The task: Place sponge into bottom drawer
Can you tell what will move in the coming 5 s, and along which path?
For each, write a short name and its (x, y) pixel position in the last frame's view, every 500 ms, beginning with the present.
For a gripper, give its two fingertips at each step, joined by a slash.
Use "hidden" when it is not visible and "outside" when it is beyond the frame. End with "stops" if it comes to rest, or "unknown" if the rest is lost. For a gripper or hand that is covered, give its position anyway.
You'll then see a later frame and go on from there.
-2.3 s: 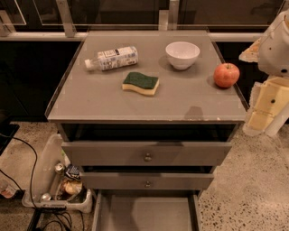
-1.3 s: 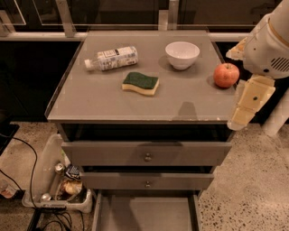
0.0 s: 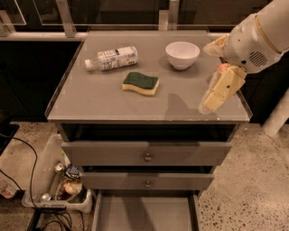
robot gripper: (204, 111)/(204, 49) (190, 106)/(195, 48) (175, 102)/(182, 52) (168, 101)/(177, 59) (160, 100)/(169, 62) (151, 99)/(161, 62) (146, 101)/(157, 65) (144, 103)/(157, 69) (143, 100)/(154, 73) (144, 97)/(152, 75) (144, 94)/(151, 76)

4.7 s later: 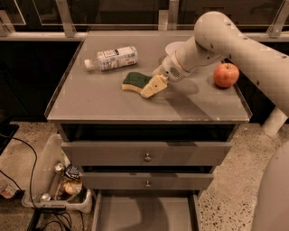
green and yellow sponge: (141, 83) (141, 82) (146, 82) (153, 83) (166, 91) (181, 104) (196, 116) (196, 123) (190, 153) (181, 179) (171, 185)
robot gripper: (144, 96)/(151, 75) (144, 93)/(151, 76) (150, 93)/(156, 76) (159, 94)/(164, 77) (172, 103)/(177, 84) (187, 118)/(192, 96) (203, 132)/(207, 107) (203, 139)/(207, 113) (196, 171)/(200, 143) (187, 197)/(191, 169) (176, 202)/(181, 177)

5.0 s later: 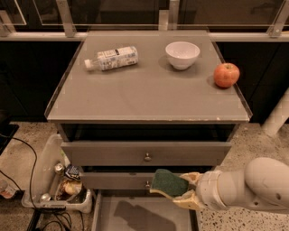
green and yellow sponge: (171, 185) (175, 183) (174, 187) (171, 192) (171, 199) (171, 202) (169, 203) (169, 204) (168, 205) (163, 209) (160, 211)
robot gripper: (176, 202)/(181, 177) (178, 199)/(184, 177) (177, 201)/(183, 181) (174, 206)/(180, 187) (173, 212)/(180, 194) (173, 214)/(179, 197) (171, 215)/(177, 199) (171, 216)/(177, 200) (169, 217)/(175, 201) (164, 220)/(170, 205) (162, 222)/(168, 207)

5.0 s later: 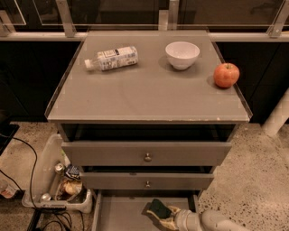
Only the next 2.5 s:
green and yellow sponge: (160, 211) (158, 211) (155, 213) (154, 215) (153, 216) (153, 218)
robot gripper: (162, 222)/(168, 207) (160, 222)/(165, 208) (158, 224)/(163, 210) (156, 226)/(162, 211) (156, 227)/(161, 212) (155, 229)/(161, 213)

